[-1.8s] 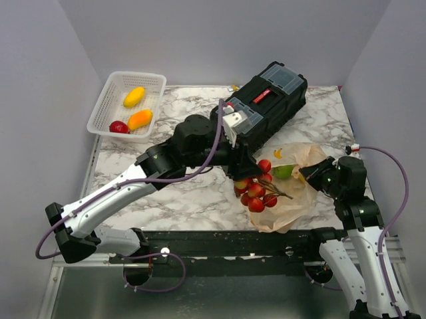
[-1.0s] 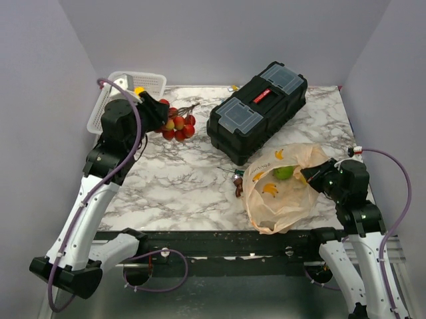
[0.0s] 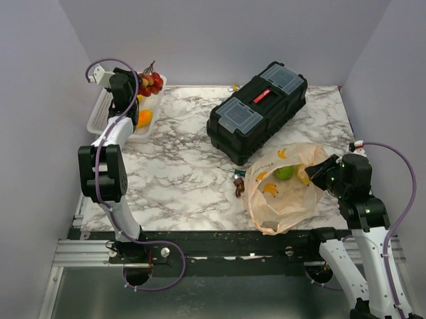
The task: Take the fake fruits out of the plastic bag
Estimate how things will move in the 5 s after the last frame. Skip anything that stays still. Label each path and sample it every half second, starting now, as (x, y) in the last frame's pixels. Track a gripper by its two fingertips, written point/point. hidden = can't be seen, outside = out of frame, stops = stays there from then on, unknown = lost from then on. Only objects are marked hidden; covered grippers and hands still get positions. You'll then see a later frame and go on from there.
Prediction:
red lychee bunch: (148, 82) (146, 85) (143, 95) (142, 102) stops
round green fruit: (284, 171) (284, 171) (284, 171) (283, 171) (283, 171) (284, 171) (287, 173) (290, 176) (289, 177) (286, 182) (287, 187)
yellow lemon-like fruit: (304, 174) (304, 174) (304, 174) (304, 174) (304, 174) (304, 175) (306, 176) (307, 177) (306, 178) (303, 183) (300, 190)
translucent peach plastic bag: (285, 187) (285, 187) (285, 187) (285, 187) (284, 187) (284, 187) (285, 190) (285, 192) (281, 195) (275, 195) (277, 189)
robot's left gripper: (127, 78)/(132, 72) (129, 87)/(130, 79) (125, 95)/(125, 84) (129, 89)/(132, 74) (200, 119)/(210, 110) (237, 163)/(248, 170) (271, 192)/(280, 207) (258, 213)/(267, 226) (254, 203)/(264, 218) (274, 186)/(286, 199) (266, 187)/(280, 199)
robot's right gripper: (308, 169)/(308, 169) (308, 169)/(308, 169) (308, 169)/(308, 169) (307, 169)/(307, 169) (305, 168)/(305, 168) (303, 165)/(303, 165) (304, 165)/(304, 165) (311, 166)/(311, 166) (310, 165)/(310, 165) (299, 159)/(299, 159) (306, 176)/(306, 176)

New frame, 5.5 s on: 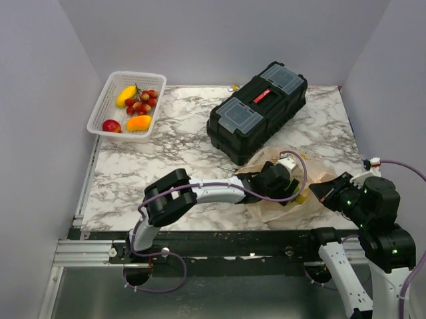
round green fruit: (291, 187) (290, 184) (285, 188) hidden (290, 185) (289, 184) (281, 190) hidden hidden hidden (264, 203)
yellow lemon-like fruit: (301, 195) (302, 193) (299, 193) (298, 192) hidden (298, 193) (295, 193) hidden hidden (289, 186) (284, 190)
translucent peach plastic bag: (286, 185) (286, 183) (285, 187) (286, 186) (288, 184) (284, 185) (281, 188) (279, 186) (277, 180) (275, 184) (273, 187)
robot's left gripper: (272, 182)/(288, 194) (271, 185)/(278, 190) (270, 182)/(274, 186) (271, 178)/(283, 187) (275, 182)/(291, 192) (273, 186)/(280, 190) (273, 181)/(278, 186) (269, 181)/(281, 194) (272, 188)/(283, 200) stops
robot's right gripper: (312, 185)/(312, 185) (312, 184)/(312, 184) (310, 189)/(310, 189) (308, 202)/(308, 202) (309, 190)/(309, 190) (309, 191)/(309, 191) (304, 206)/(304, 206) (310, 160)/(310, 160) (301, 136)/(301, 136) (303, 181)/(313, 186) (297, 189)/(317, 199)

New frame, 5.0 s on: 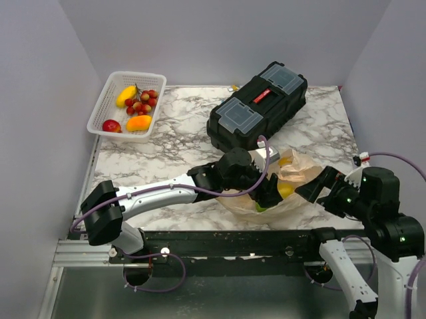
round green fruit: (264, 203) (265, 202) (266, 203) (266, 203) hidden hidden hidden (249, 187) (187, 130) hidden hidden
robot's left gripper: (274, 190)/(284, 202) (271, 187)/(282, 198) (266, 182)/(276, 191) (263, 194)/(272, 204) (262, 186)/(276, 198) (267, 189)/(276, 197) (277, 185)/(285, 195) (249, 180)/(256, 189) (182, 122)/(192, 119) (139, 115)/(148, 105) (129, 90)/(140, 84)
robot's right gripper: (298, 189)/(317, 199) (291, 197)/(299, 203) (289, 216)/(289, 216) (287, 217)/(287, 217) (287, 215)/(287, 215) (287, 212)/(287, 212) (289, 211)/(289, 211) stops

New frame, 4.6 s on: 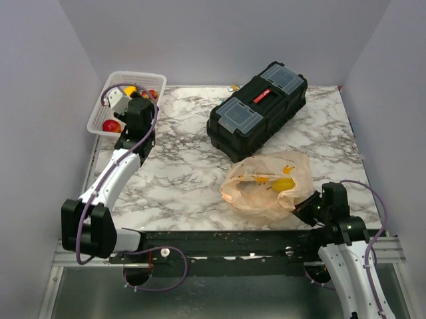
round green fruit: hidden hidden (118, 94) (113, 97) hidden hidden (118, 113) stops
robot's left gripper: (137, 110)/(146, 100) (128, 89)/(139, 83) (112, 89)/(121, 84) (105, 96)/(114, 90) (107, 94)/(117, 88) (109, 97)/(125, 86) (150, 98)/(166, 85) (203, 150)/(219, 149) (245, 186)/(254, 202) (259, 191)/(268, 204) (276, 181)/(286, 190)
robot's right gripper: (290, 209)/(290, 209) (290, 211)/(290, 211) (290, 211)/(290, 211) (290, 212)/(290, 212) (290, 212)/(290, 212) (290, 212)/(290, 212) (293, 201)/(293, 201) (298, 200)/(298, 200) (294, 209)/(295, 209) (294, 206)/(295, 207) (295, 205)/(295, 206)

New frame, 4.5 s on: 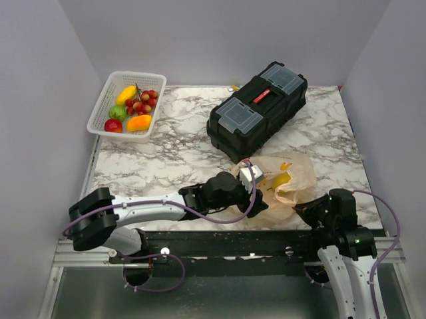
yellow lemon-like fruit: (282, 180) (282, 181) (283, 183) (284, 184) hidden hidden hidden (264, 206) (255, 207) hidden (216, 151)
translucent peach plastic bag: (274, 187) (273, 186) (273, 184) (272, 183) (272, 184) (272, 185) (271, 184) (273, 185) (281, 186) (290, 191) (300, 188)
robot's left gripper: (259, 191)/(268, 205) (276, 181)/(286, 190) (275, 172)/(293, 183) (277, 168)/(294, 176) (276, 173)/(290, 181) (282, 172)/(294, 183) (273, 184)/(282, 196) (270, 199)/(278, 210) (262, 199)/(271, 211) (258, 202)/(263, 216) (216, 139)/(230, 147)
robot's right gripper: (294, 206)/(295, 207) (295, 205)/(295, 206) (295, 205)/(295, 206) (296, 203)/(296, 204) (296, 203)/(297, 203) (297, 202)/(297, 203) (302, 197)/(302, 197) (306, 184)/(306, 184) (319, 186)/(319, 186) (329, 189)/(329, 189) (340, 180)/(340, 180)

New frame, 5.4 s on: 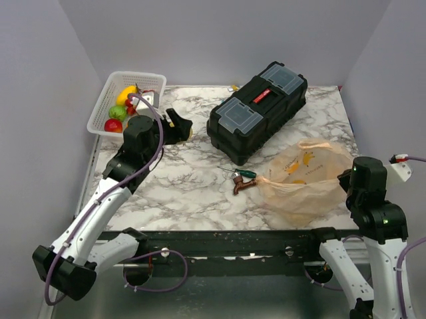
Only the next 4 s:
yellow lemon-like fruit: (182, 132) (158, 112) (142, 93) (131, 105) (128, 108) (129, 115) (129, 118) stops
robot's left gripper: (175, 123)/(191, 121) (151, 107)/(163, 98) (132, 91)/(141, 79) (122, 109)/(127, 95) (119, 113)/(124, 98) (119, 110)/(126, 90) (135, 86)/(148, 67) (147, 82)/(168, 86) (127, 93)/(152, 111)
robot's right gripper: (348, 171)/(353, 176) (334, 165)/(353, 181) (349, 166)/(369, 180) (348, 169)/(368, 183) (347, 169)/(367, 183) (345, 169)/(366, 183) (341, 166)/(364, 179) (350, 161)/(375, 172) (364, 162)/(390, 172)

